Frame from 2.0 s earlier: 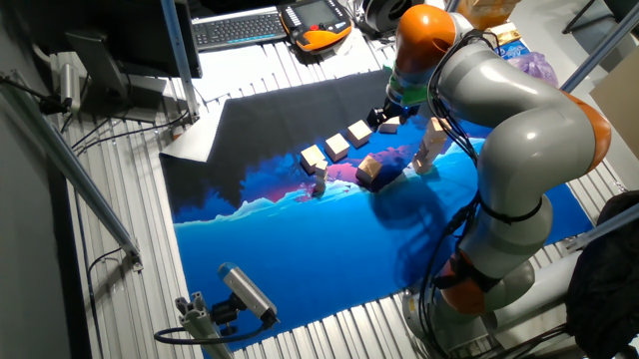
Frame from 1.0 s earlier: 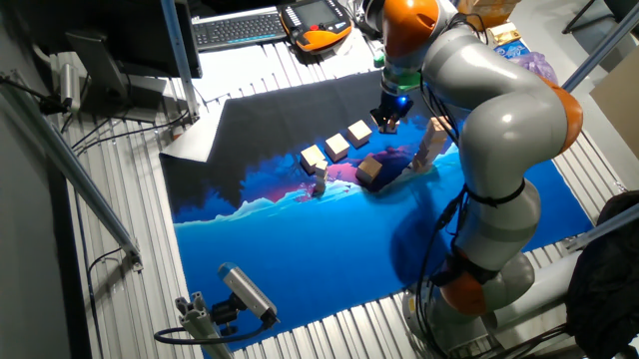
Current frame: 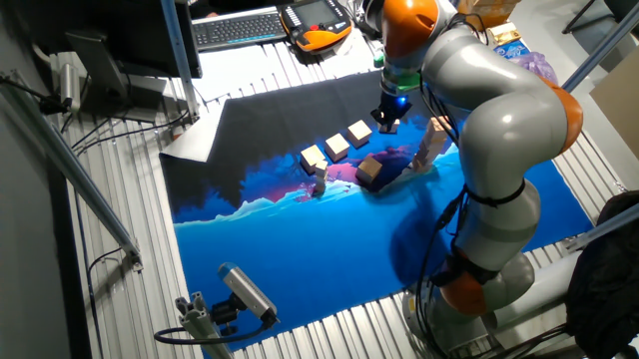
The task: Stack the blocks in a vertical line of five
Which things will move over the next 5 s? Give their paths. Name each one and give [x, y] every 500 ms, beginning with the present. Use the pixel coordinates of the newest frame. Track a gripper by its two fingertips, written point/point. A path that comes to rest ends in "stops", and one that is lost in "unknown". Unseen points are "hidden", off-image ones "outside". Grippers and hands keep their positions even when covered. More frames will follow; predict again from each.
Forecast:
gripper: [385, 129]/[385, 129] [385, 128]/[385, 128] [385, 128]/[385, 128] [383, 126]/[386, 126] [384, 125]/[384, 125] [384, 125]/[384, 125] [383, 125]/[384, 124] [380, 115]/[390, 114] [376, 106]/[395, 105] [378, 108]/[397, 107] [379, 114]/[397, 113]

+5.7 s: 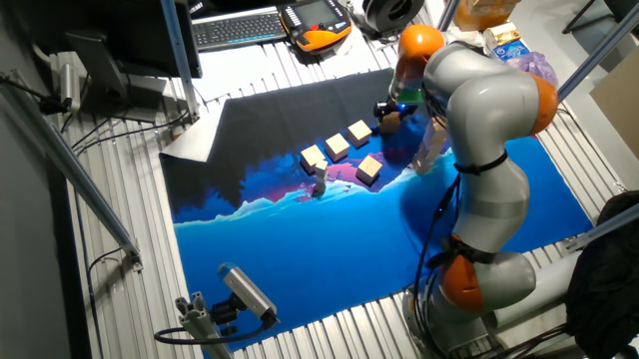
wooden cube: [389, 122] [387, 120] [384, 122] [384, 122] [386, 118] [387, 116] [384, 122] [373, 146] [375, 153] [374, 155] [373, 157]
gripper: [378, 119]/[397, 118] [379, 116]/[394, 114] [376, 119]/[392, 117] [376, 120]/[393, 118] [379, 113]/[396, 111] [380, 114]/[396, 111] [376, 122]/[392, 118] [365, 144]/[381, 140] [366, 152]/[382, 148] stops

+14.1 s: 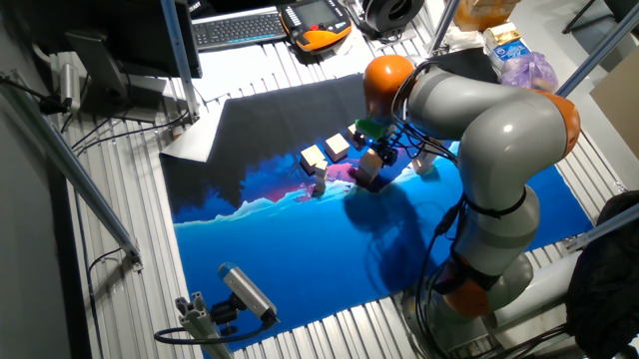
gripper: [360, 149]/[381, 165] [359, 143]/[380, 157] [360, 128]/[381, 142] [357, 118]/[377, 133] [355, 118]/[376, 132] [355, 118]/[376, 132] [351, 115]/[370, 130] [347, 118]/[366, 134] [347, 122]/[366, 137] [347, 123]/[364, 138] [349, 127]/[362, 138]

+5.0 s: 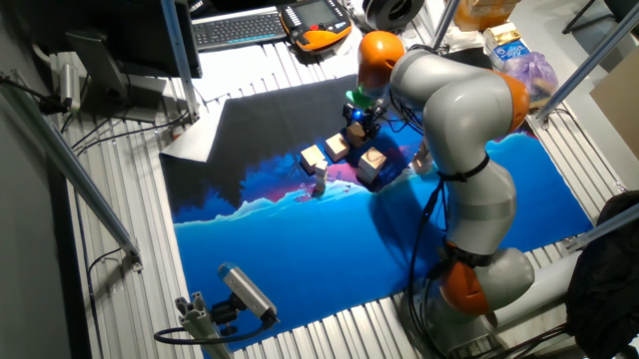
wooden cube: [356, 135] [356, 134] [356, 134] [360, 132] [365, 129] [370, 126] [373, 124] [375, 125] [379, 128] stops
gripper: [349, 127]/[362, 138] [349, 128]/[363, 137] [350, 128]/[363, 137] [350, 128]/[363, 137] [357, 128]/[371, 137] [363, 120]/[377, 129] [363, 119]/[377, 128] [367, 120]/[382, 130] [371, 125]/[386, 134] stops

